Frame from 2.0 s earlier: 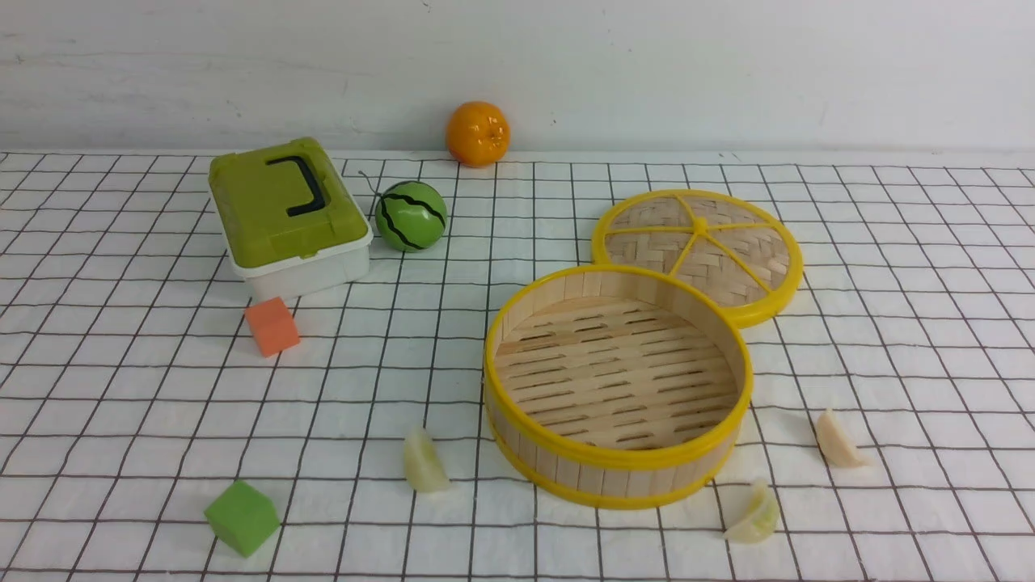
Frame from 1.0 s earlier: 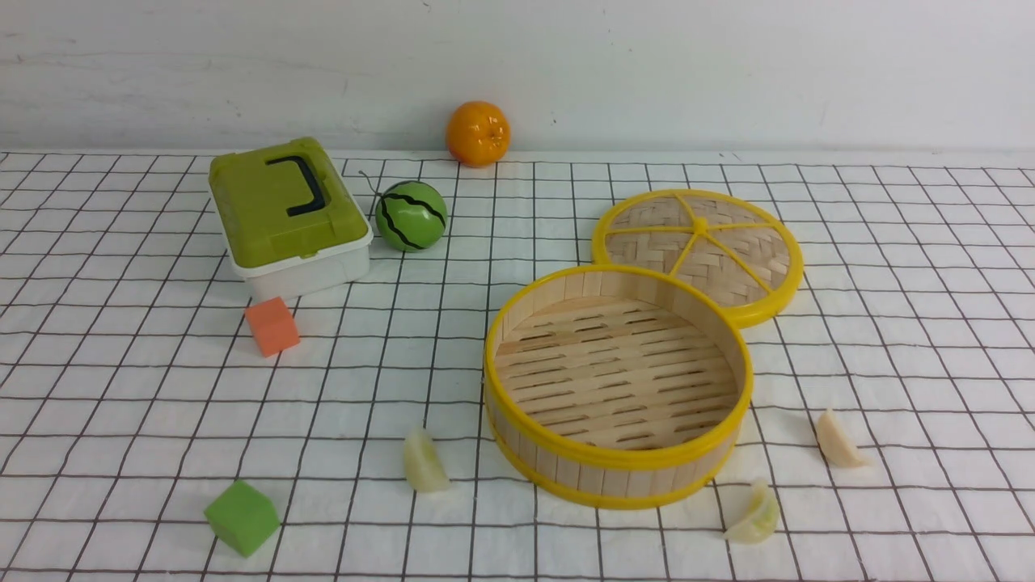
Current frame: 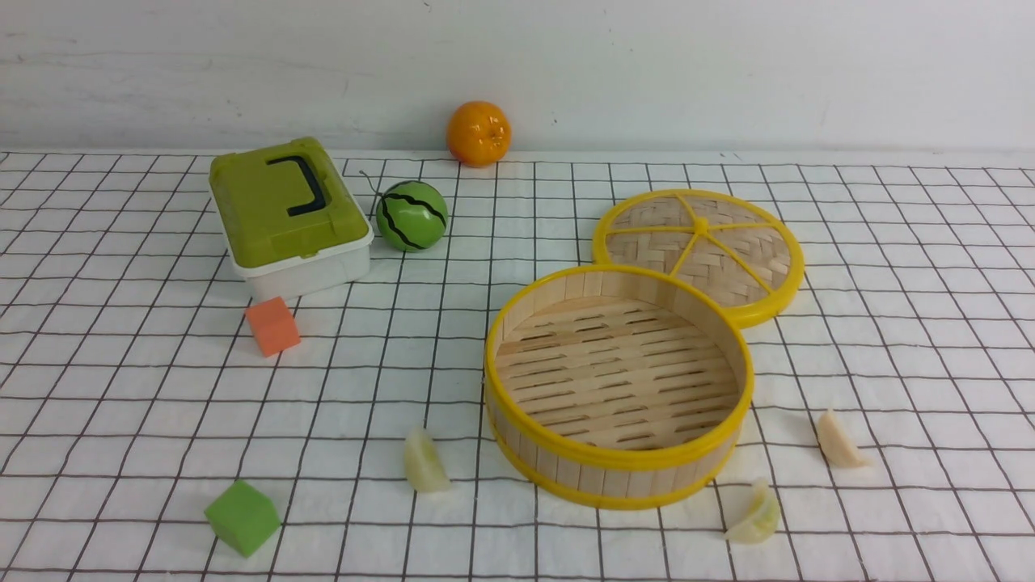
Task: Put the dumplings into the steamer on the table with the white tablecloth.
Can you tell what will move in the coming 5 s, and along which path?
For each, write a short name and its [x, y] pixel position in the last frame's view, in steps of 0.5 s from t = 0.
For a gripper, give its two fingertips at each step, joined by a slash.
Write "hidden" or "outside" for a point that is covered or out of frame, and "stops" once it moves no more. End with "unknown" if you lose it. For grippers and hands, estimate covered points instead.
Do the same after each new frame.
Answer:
pale green dumpling: [425, 462] [425, 462] [425, 462] [425, 462] [425, 462] [425, 462] [425, 462] [426, 464] [427, 467] [447, 430] [585, 344]
robot's left gripper: outside outside outside [21, 563]/outside outside outside [208, 467]/[220, 469] [389, 464]/[459, 467] [403, 470]/[462, 463] [425, 378]/[458, 379] [595, 295]/[628, 292]
robot's right gripper: outside outside outside outside outside outside [838, 506]/[838, 506] [852, 567]/[853, 565] outside outside outside

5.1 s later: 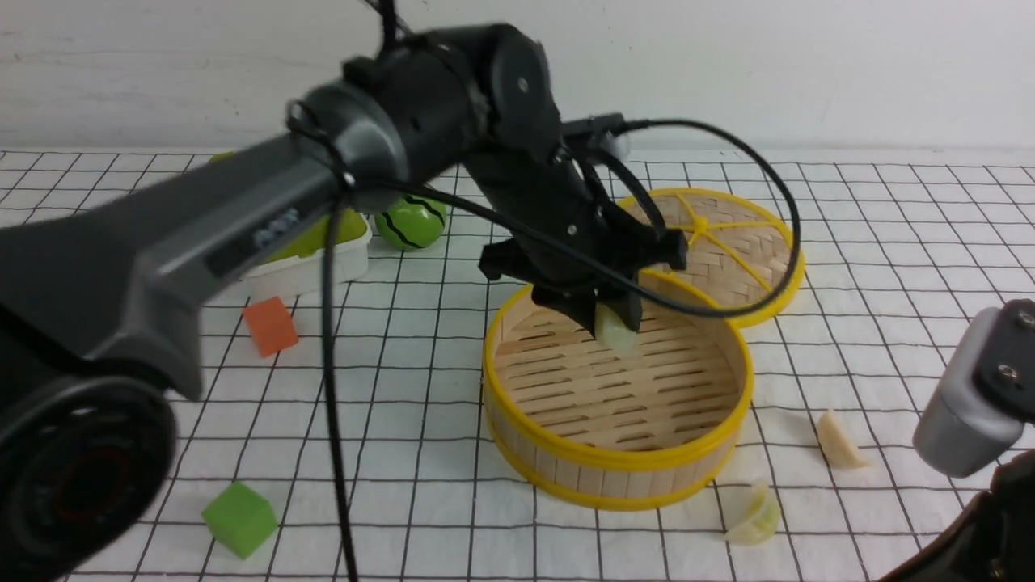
pale green dumpling: [613, 327] [602, 346] [593, 343] stops
pale green dumpling: [754, 514] [754, 514] [754, 514] [754, 514] [756, 518] [760, 524] [765, 531] [759, 454] hidden [655, 348] [653, 349]
robot's left gripper: [604, 323]/[636, 323] [583, 342]/[612, 344] [564, 334]/[615, 339] [476, 150]/[535, 160] [230, 418]/[274, 429] [123, 510]/[170, 520] [130, 499]/[177, 509] [125, 505]/[172, 516] [128, 513]/[176, 523] [137, 506]/[184, 516] [144, 498]/[191, 508]
robot's right gripper: outside outside outside/[981, 580] [890, 508]/[926, 494] [768, 496]/[831, 496] [732, 505]/[792, 516] [746, 532]/[784, 535] [753, 478]/[779, 475] [642, 346]/[666, 342] [644, 359]/[691, 351] [801, 351]/[859, 340]

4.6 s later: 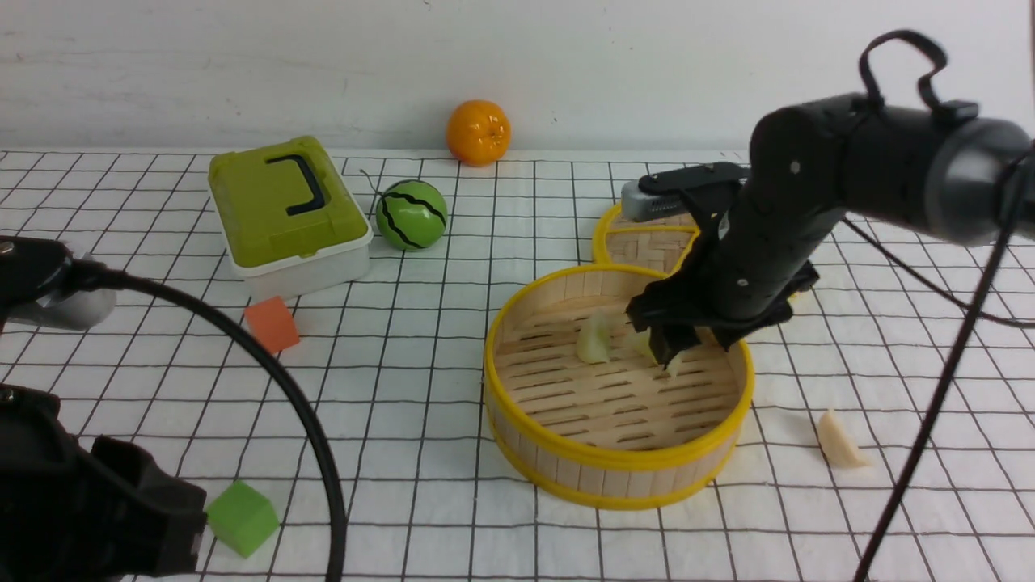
cream white dumpling: [839, 441] [839, 441] [841, 444] [850, 448] [662, 365] [618, 374] [602, 398] stops
robot's left gripper: [143, 498]/[190, 508] [144, 498]/[191, 508] [135, 516]/[183, 526] [133, 527]/[180, 537] [128, 540]/[175, 552] outside outside stops
robot's right gripper: [656, 354]/[712, 340] [839, 406]/[891, 397] [804, 425]/[848, 414] [820, 451]/[848, 446] [633, 344]/[660, 334] [576, 410]/[614, 397] [633, 293]/[677, 275] [870, 231]/[884, 225] outside outside outside

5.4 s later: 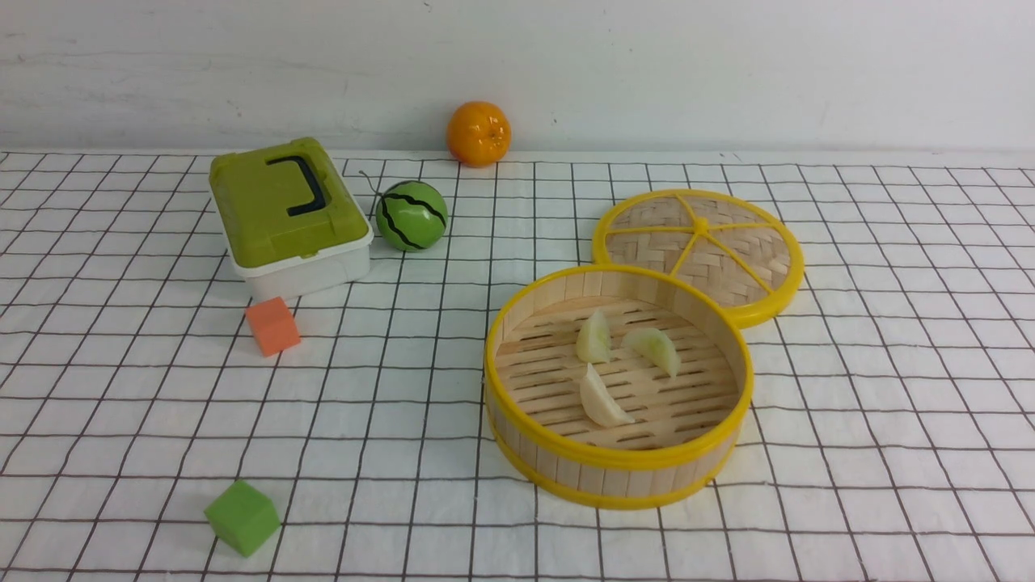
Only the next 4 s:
robot's left gripper: outside outside outside outside [26, 526]/[26, 526] outside outside stops

